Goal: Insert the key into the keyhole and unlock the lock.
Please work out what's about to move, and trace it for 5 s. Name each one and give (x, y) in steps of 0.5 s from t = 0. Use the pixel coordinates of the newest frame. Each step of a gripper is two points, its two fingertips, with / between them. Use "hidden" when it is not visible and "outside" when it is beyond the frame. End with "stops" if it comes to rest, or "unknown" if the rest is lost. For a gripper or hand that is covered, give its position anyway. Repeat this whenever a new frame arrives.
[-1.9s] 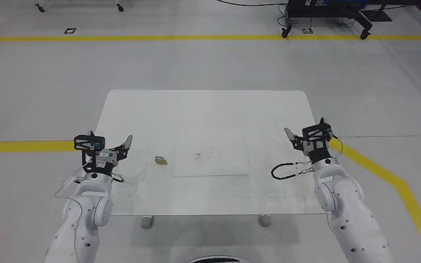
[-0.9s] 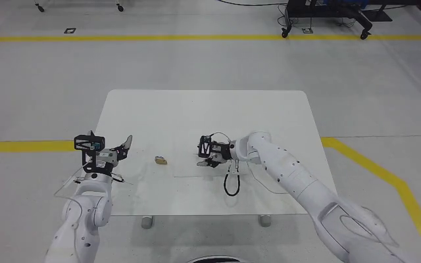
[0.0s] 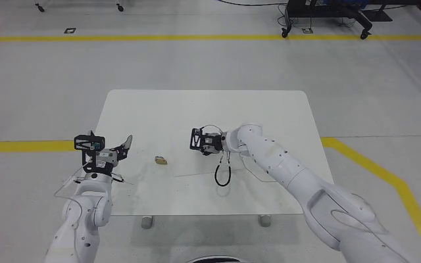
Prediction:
small silver key: hidden hidden (209, 133) (203, 130) (191, 132) stops
robot's left gripper: (92, 133)/(135, 138) (92, 133)/(135, 138) (92, 133)/(135, 138) (163, 141)/(177, 161) (188, 133)/(192, 146) (191, 129)/(192, 135) (194, 131)/(194, 132) (193, 131)/(193, 131) (192, 129)/(192, 129) (192, 128)/(194, 134) (193, 131)/(193, 131)
robot's right gripper: (193, 146)/(193, 146) (203, 135)/(203, 135) (207, 134)/(207, 134) (201, 126)/(201, 126) (192, 126)/(192, 126) stops

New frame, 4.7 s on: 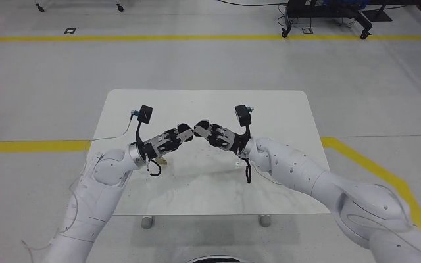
small silver key: (195, 131) (194, 130) (195, 132) (198, 134) (201, 135) (220, 143) stops
robot's left gripper: (193, 131)/(194, 132) (188, 127)/(188, 128) (193, 136)/(193, 136) (195, 137)/(195, 138) (181, 124)/(186, 134) (135, 111)/(164, 135) (135, 112)/(163, 137) (151, 133)/(156, 170) (163, 150)/(162, 166) (163, 158)/(163, 159) (164, 148)/(164, 148)
robot's right gripper: (194, 128)/(194, 127) (194, 130)/(194, 125) (197, 137)/(198, 133) (197, 137)/(197, 137) (202, 135)/(202, 135) (221, 143)/(221, 143) stops

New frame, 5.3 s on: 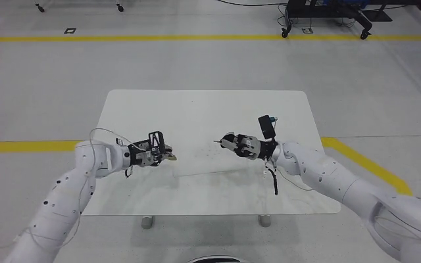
small silver key: (218, 141) (218, 137) (224, 132) (230, 128) (232, 131) (223, 142) (226, 148) (222, 143) (230, 130) (222, 131) (223, 127)
brass padlock: (170, 156) (184, 155) (184, 146) (184, 137) (185, 135) (195, 135) (204, 135) (209, 131) (213, 122) (214, 118) (213, 117)
robot's left gripper: (172, 153)/(172, 154) (188, 151)/(188, 151) (194, 149)/(194, 150) (190, 130)/(190, 129) (190, 127)/(190, 127) (203, 132)/(203, 132) (212, 131)/(212, 131) (212, 126)/(212, 125) (216, 116)/(216, 116) (216, 112)/(216, 112) (216, 112)/(216, 111)
robot's right gripper: (220, 141)/(220, 141) (220, 137)/(220, 137) (218, 137)/(218, 137) (236, 128)/(236, 128) (237, 129)/(237, 129) (224, 143)/(224, 143) (228, 150)/(228, 149) (224, 143)/(224, 143) (231, 130)/(231, 130) (223, 131)/(223, 131) (224, 125)/(224, 125)

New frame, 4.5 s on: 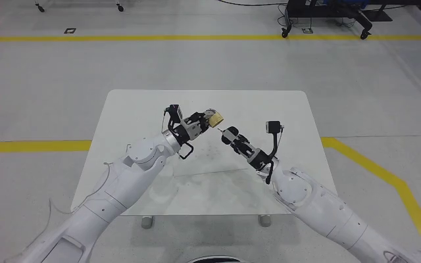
robot's right gripper: (223, 131)/(223, 131) (224, 125)/(224, 125) (223, 125)/(223, 125) (222, 125)/(222, 125) (222, 123)/(222, 123) (218, 125)/(218, 125) (218, 125)/(218, 125) (220, 126)/(220, 126) (218, 126)/(218, 126) (224, 131)/(223, 132) (224, 130)/(215, 137)

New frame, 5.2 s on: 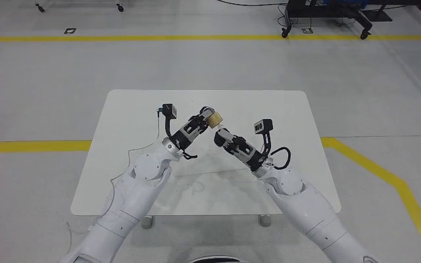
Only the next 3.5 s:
small silver key: (220, 126) (220, 127) (222, 129) (214, 133) (206, 136) (200, 149) (202, 159) (204, 156)
brass padlock: (212, 118) (213, 118) (216, 121) (210, 124) (204, 127) (200, 139) (201, 151) (203, 149)
robot's left gripper: (214, 110)/(214, 109) (215, 111)/(215, 111) (217, 112)/(217, 112) (215, 112)/(215, 112) (210, 110)/(210, 110) (203, 128)/(203, 128) (203, 143)/(203, 143) (188, 137)/(209, 136)
robot's right gripper: (219, 130)/(216, 133) (222, 128)/(219, 131) (222, 128)/(220, 129) (224, 129)/(223, 129) (227, 130)/(225, 131) (299, 117)/(268, 123) (306, 117)/(276, 122) (306, 117)/(276, 122)

